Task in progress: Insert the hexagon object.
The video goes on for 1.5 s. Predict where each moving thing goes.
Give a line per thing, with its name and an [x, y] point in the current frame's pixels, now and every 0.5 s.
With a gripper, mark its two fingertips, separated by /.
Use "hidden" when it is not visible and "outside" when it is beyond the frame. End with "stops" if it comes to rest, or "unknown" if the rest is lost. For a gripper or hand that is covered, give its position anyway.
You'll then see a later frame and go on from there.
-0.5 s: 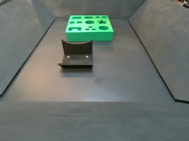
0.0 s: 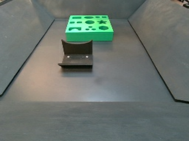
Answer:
red hexagonal peg: hidden [105, 1] [109, 15] [104, 19]
robot gripper: outside outside [103, 13]/[115, 12] [98, 17]/[109, 17]

